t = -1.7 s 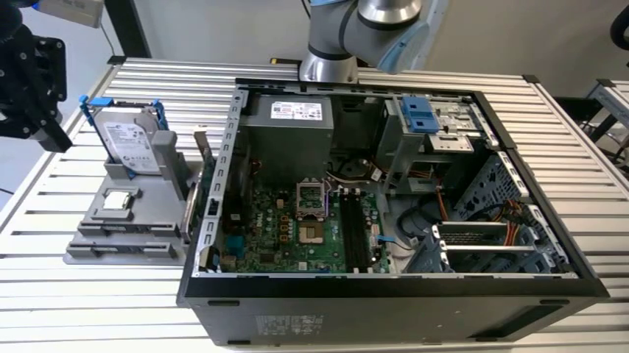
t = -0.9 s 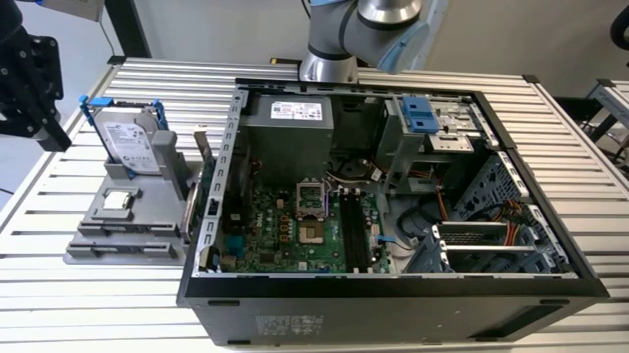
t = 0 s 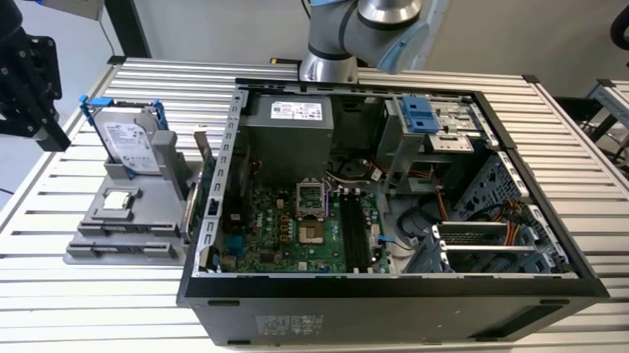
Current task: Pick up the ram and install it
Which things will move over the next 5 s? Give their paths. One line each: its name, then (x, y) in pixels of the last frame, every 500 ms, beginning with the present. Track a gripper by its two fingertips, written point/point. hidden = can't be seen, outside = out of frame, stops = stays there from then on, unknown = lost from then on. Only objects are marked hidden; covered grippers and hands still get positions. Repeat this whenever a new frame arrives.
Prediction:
gripper: (59, 147)/(59, 147) (59, 146)/(59, 146) (59, 146)/(59, 146) (59, 146)/(59, 146) (70, 110)/(32, 170) (70, 110)/(32, 170) (70, 110)/(32, 170) (72, 115)/(36, 174) (76, 121)/(41, 180) (80, 127)/(46, 186) (83, 133)/(51, 192)

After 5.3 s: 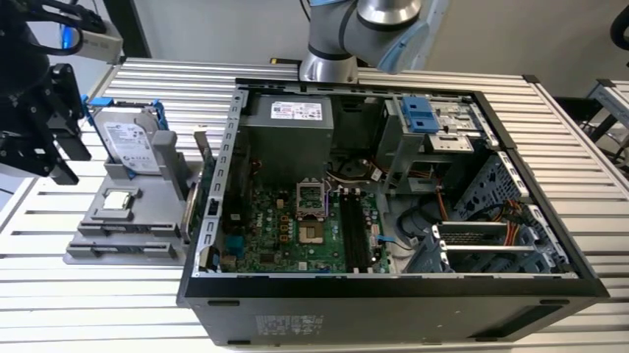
gripper: (85, 135)/(53, 194) (88, 140)/(57, 198) (91, 145)/(61, 203) (94, 150)/(65, 208) (97, 155)/(69, 212) (101, 160)/(72, 217) (104, 165)/(75, 222) (106, 170)/(79, 226) (108, 172)/(81, 229) stops

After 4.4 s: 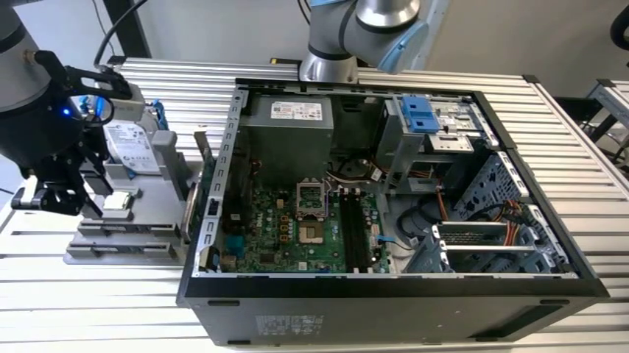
gripper: (108, 172)/(81, 229) (109, 174)/(82, 230) (110, 176)/(83, 232) (111, 178)/(84, 233) (112, 179)/(86, 235) (113, 181)/(87, 237) (115, 187)/(90, 242) (120, 197)/(97, 252) (122, 202)/(99, 257) (124, 207)/(101, 262) (126, 211)/(103, 266)

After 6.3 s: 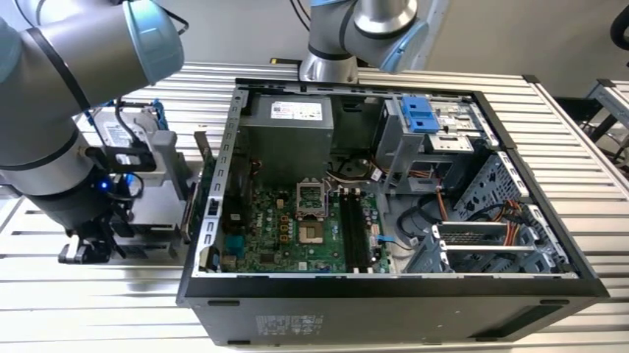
gripper: (130, 218)/(108, 272) (130, 219)/(109, 272) (130, 219)/(109, 272) (130, 219)/(109, 273) (123, 248)/(123, 248) (123, 248)/(123, 248) (123, 248)/(123, 248) (123, 248)/(123, 248) (123, 248)/(123, 248) (122, 247)/(122, 247) (119, 243)/(119, 243)

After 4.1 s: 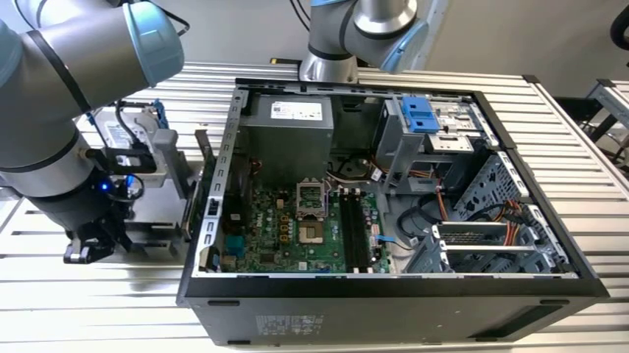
grey RAM stick: (122, 246) (119, 243) (116, 239) (113, 236) (109, 232) (106, 228) (102, 224) (99, 221) (97, 218) (95, 215) (93, 212)
gripper: (123, 248)/(123, 248) (121, 246)/(121, 246) (118, 242)/(118, 242) (115, 238)/(115, 238) (112, 235)/(112, 235) (108, 229)/(108, 229) (104, 224)/(104, 224) (101, 221)/(101, 221) (99, 218)/(99, 218) (97, 215)/(97, 215) (94, 213)/(94, 213)

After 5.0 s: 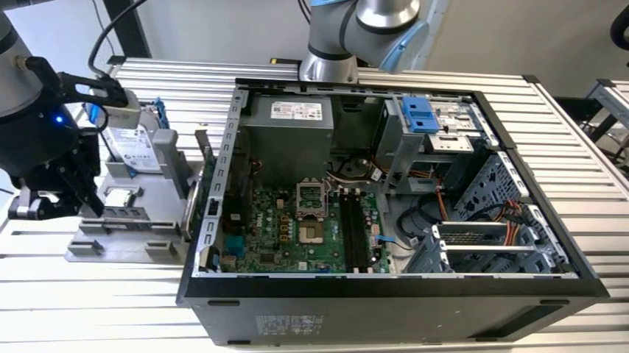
grey RAM stick: (93, 212) (91, 208) (88, 204) (86, 201) (84, 197) (81, 193) (78, 188) (74, 183) (70, 181) (67, 177) (64, 173)
gripper: (94, 213)/(94, 213) (92, 209)/(92, 209) (89, 206)/(89, 206) (86, 202)/(86, 202) (83, 198)/(83, 198) (80, 194)/(80, 194) (76, 189)/(76, 189) (73, 185)/(73, 185) (70, 181)/(70, 181) (67, 178)/(67, 178) (64, 174)/(64, 174)

